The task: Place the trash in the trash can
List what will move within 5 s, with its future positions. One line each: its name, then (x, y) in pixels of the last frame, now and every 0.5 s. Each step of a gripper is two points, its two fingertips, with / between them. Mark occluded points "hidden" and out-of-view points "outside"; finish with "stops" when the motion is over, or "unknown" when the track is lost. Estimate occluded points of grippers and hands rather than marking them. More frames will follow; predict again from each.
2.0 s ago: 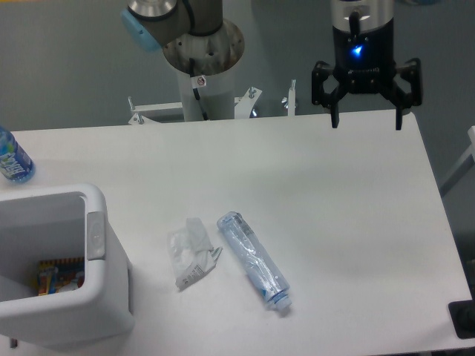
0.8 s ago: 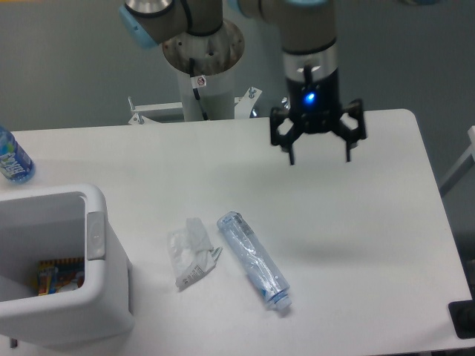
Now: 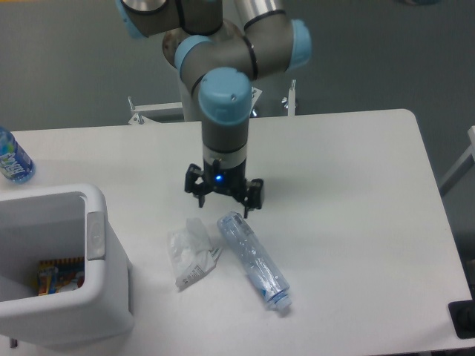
crumpled white plastic wrapper: (193, 254) (193, 254) (193, 254) (195, 254) (194, 253) (191, 248) (181, 238) (167, 225) (132, 225) (71, 240) (10, 256)
gripper: (244, 214)/(203, 204) (221, 229)/(183, 217) (219, 233)/(180, 225) (202, 232)/(199, 232) (200, 231)/(200, 231) (202, 231)/(202, 231) (215, 217)/(215, 217) (223, 194)/(223, 194) (131, 184)/(131, 184) (34, 203)/(34, 203) (24, 228)/(24, 228)

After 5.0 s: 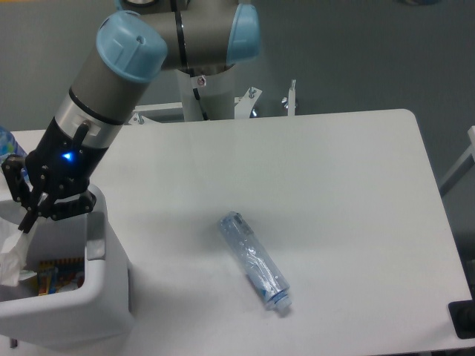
crumpled white plastic wrapper: (10, 256) (50, 272) (64, 277) stops
gripper: (24, 228)/(24, 228) (47, 240)/(7, 220) (89, 231)/(27, 210) (244, 234)/(191, 245) (282, 266)/(242, 284) (290, 287)/(254, 307) (294, 287)/(260, 308) (294, 273)/(260, 293) (282, 261)/(249, 281) (286, 265)/(252, 284) (284, 267)/(253, 285)

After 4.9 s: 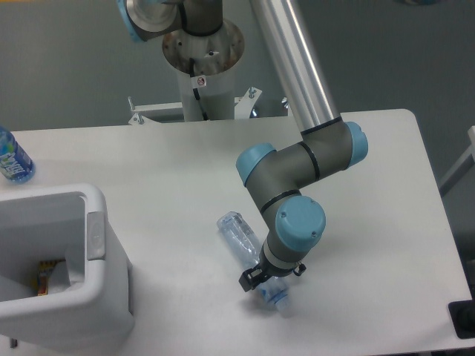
clear plastic bottle: (255, 260) (255, 260) (254, 259) (252, 258) (254, 257) (257, 257) (273, 268) (288, 282) (243, 274) (140, 258) (44, 256)
gripper: (284, 267)/(253, 285) (280, 269)/(255, 284) (279, 268)/(255, 283) (276, 269)/(254, 282) (276, 269)/(254, 281) (279, 268)/(257, 281) (295, 276)/(270, 289) (321, 291)/(289, 305) (277, 278)/(233, 289) (164, 261)/(114, 266) (60, 261)/(9, 260)

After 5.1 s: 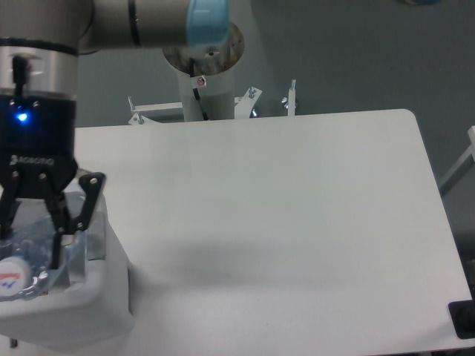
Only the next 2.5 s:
crumpled white plastic wrapper: (64, 277) (64, 277) (63, 279) (58, 282) (53, 282) (53, 282)
clear plastic bottle: (33, 256) (22, 262) (30, 262) (74, 258) (73, 253) (74, 251)
gripper: (54, 265)/(3, 263) (32, 280)/outside (44, 275)/outside (54, 266)/outside (180, 263)/(106, 270) (312, 233)/(246, 245)

